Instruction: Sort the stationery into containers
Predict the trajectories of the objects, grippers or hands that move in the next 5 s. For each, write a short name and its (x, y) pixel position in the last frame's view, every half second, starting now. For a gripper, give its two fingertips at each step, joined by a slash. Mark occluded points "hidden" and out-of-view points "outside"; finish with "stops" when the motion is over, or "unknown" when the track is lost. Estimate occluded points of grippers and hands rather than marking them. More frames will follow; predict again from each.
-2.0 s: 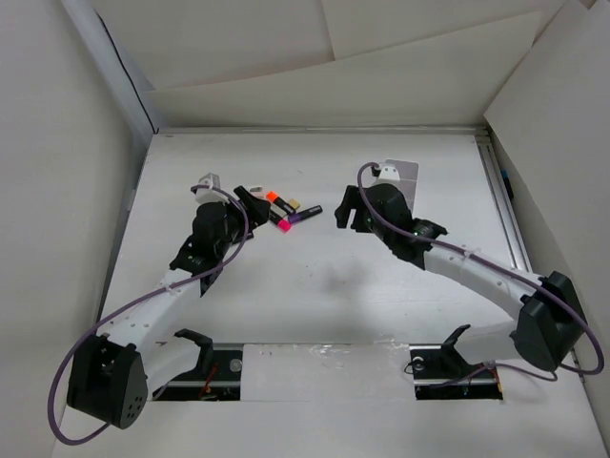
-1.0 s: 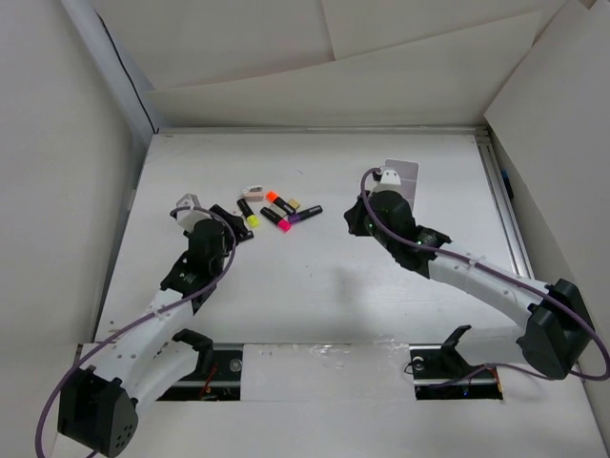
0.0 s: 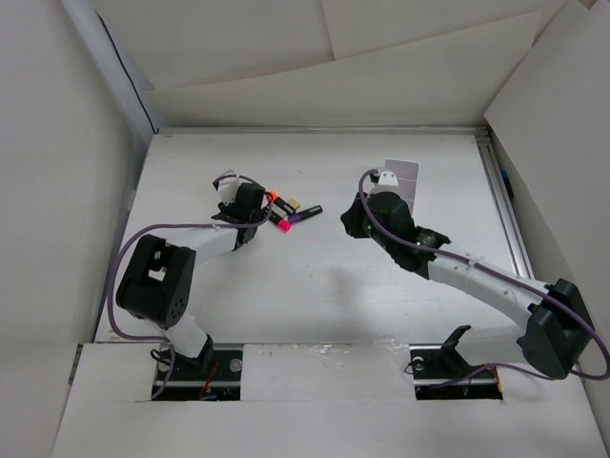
yellow highlighter: hidden hidden hidden hidden (276, 217) (291, 218) (296, 219) (305, 215) (355, 184) (399, 166) (408, 165)
left gripper: (240, 208)/(258, 216) (243, 211)/(257, 215) (245, 214)/(255, 212) (250, 215)/(260, 215) (269, 228)/(279, 232) (284, 230)/(292, 235) (285, 230)/(295, 236) (285, 231)/(299, 238) (276, 228)/(294, 235) (258, 218)/(286, 232) (251, 216)/(277, 232)
right gripper: (342, 219)/(351, 236) (341, 218)/(349, 235) (338, 218)/(350, 234) (336, 221)/(357, 229) (321, 200)/(347, 212) (291, 210)/(312, 216) (294, 208)/(302, 214) (304, 198)/(311, 204) (357, 170)/(364, 177) (402, 158)/(407, 163) (408, 157)/(413, 164)

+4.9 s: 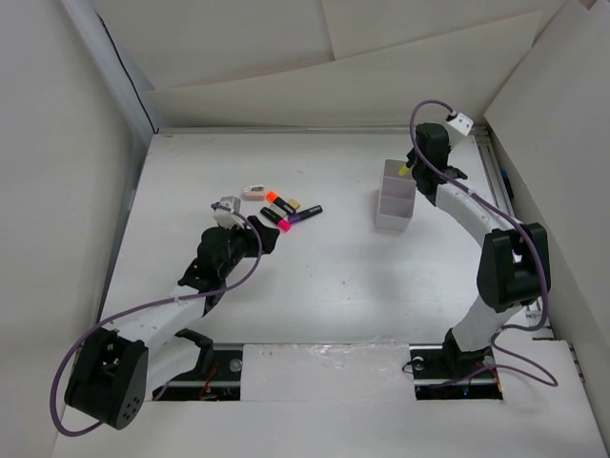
pink highlighter: (275, 219) (275, 219) (275, 219) (275, 219) hidden hidden hidden (277, 219) (289, 225) (297, 229) (307, 223)
left gripper: (253, 217)/(279, 232) (244, 215)/(266, 234) (254, 211)/(273, 234) (265, 209)/(284, 227) (270, 216)/(287, 225) (274, 223)/(288, 221) (274, 223)/(285, 223) (274, 230)/(285, 232) (283, 235)/(294, 239) (289, 238)/(301, 242) (283, 230)/(307, 242)
right gripper: (409, 156)/(415, 162) (402, 158)/(407, 173) (394, 161)/(405, 177) (371, 177)/(387, 189) (368, 182)/(383, 198) (365, 182)/(381, 198) (359, 187)/(381, 202) (326, 200)/(352, 210) (300, 207)/(322, 212) (295, 210)/(307, 215) (305, 201)/(314, 207)

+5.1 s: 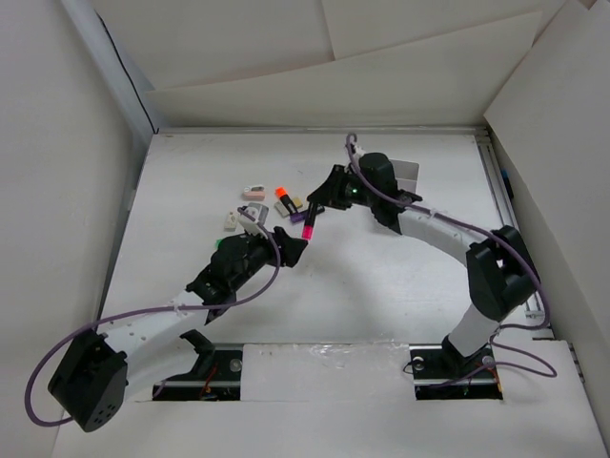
pink highlighter: (310, 221) (392, 170) (403, 161) hidden hidden hidden hidden hidden hidden hidden hidden
left gripper: (281, 227)/(308, 242) (275, 224)/(300, 239) (277, 223)/(300, 239) (281, 219)/(302, 234) (286, 214)/(305, 230) (290, 210)/(307, 225) (291, 210)/(307, 224) (293, 209)/(308, 222) stops
right gripper: (308, 198)/(317, 204) (396, 160)/(403, 165) (401, 158)/(408, 164) (393, 173)/(402, 180) (386, 187)/(395, 195) (378, 200)/(389, 210) (378, 199)/(388, 210) (377, 198)/(388, 210) stops

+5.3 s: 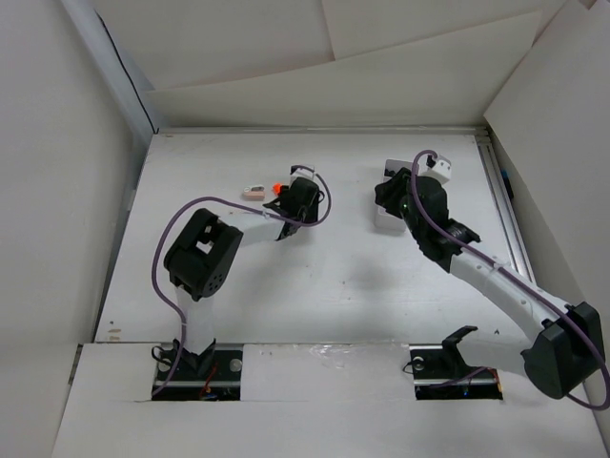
purple highlighter: hidden hidden (307, 214) (318, 218) (321, 224) (327, 223) (350, 204) (383, 178) (404, 164) hidden hidden
left gripper: (298, 208)/(310, 218) (299, 211)/(308, 217) (300, 218)/(311, 220) (309, 228)/(318, 233) (312, 230)/(321, 236) (313, 229)/(325, 238) (309, 217)/(330, 238) (302, 213)/(323, 234) (291, 206)/(313, 230) (264, 210)/(288, 236) (243, 216)/(269, 244)
right gripper: (376, 193)/(386, 209) (376, 192)/(387, 209) (366, 193)/(385, 209) (341, 201)/(366, 213) (332, 206)/(347, 215) (329, 204)/(338, 210) (355, 185)/(364, 192) (388, 164)/(395, 170) (406, 153)/(414, 159) (398, 155)/(406, 166) (392, 157)/(401, 171)

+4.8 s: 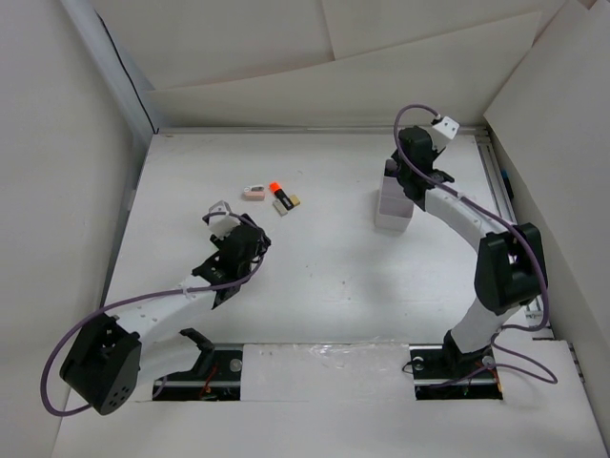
left gripper: (246, 215)/(271, 241) (238, 219)/(265, 248) (233, 224)/(255, 248) (229, 228)/(247, 248) (228, 230)/(243, 249) (227, 232)/(239, 250) (225, 232)/(234, 249) (219, 231)/(224, 248) (217, 229)/(216, 251) (221, 228)/(217, 246) (225, 227)/(221, 239)
right gripper: (393, 156)/(401, 170) (390, 159)/(401, 174) (379, 166)/(393, 180) (371, 171)/(386, 184) (371, 170)/(385, 184) (372, 169)/(387, 183) (383, 164)/(399, 182) stops

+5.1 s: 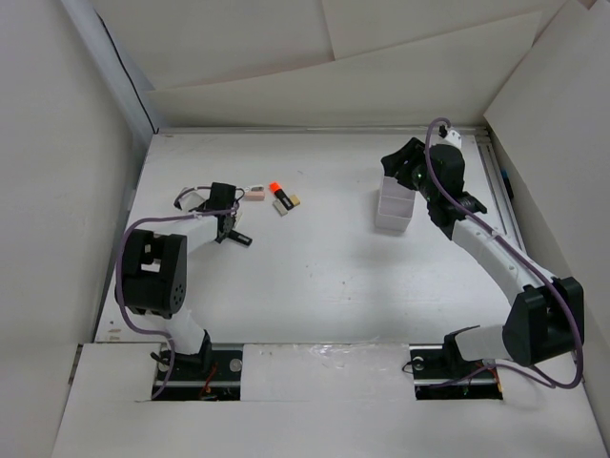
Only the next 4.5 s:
green highlighter: (236, 237) (243, 245) (258, 243) (272, 239) (278, 240) (279, 241) (280, 242) (283, 243) (288, 242) (346, 191)
left gripper: (226, 227)/(221, 239) (233, 232)/(229, 240) (252, 227)/(247, 235) (269, 221)/(264, 229) (276, 220)/(272, 228) (278, 221)/(274, 228) stops
right gripper: (381, 163)/(400, 182) (349, 177)/(374, 194) (308, 212)/(335, 222) (285, 232)/(307, 238) (278, 230)/(293, 236) (276, 227)/(287, 233) (276, 228)/(284, 234) (279, 229)/(286, 234) (284, 229)/(291, 234) (345, 183)/(352, 189)

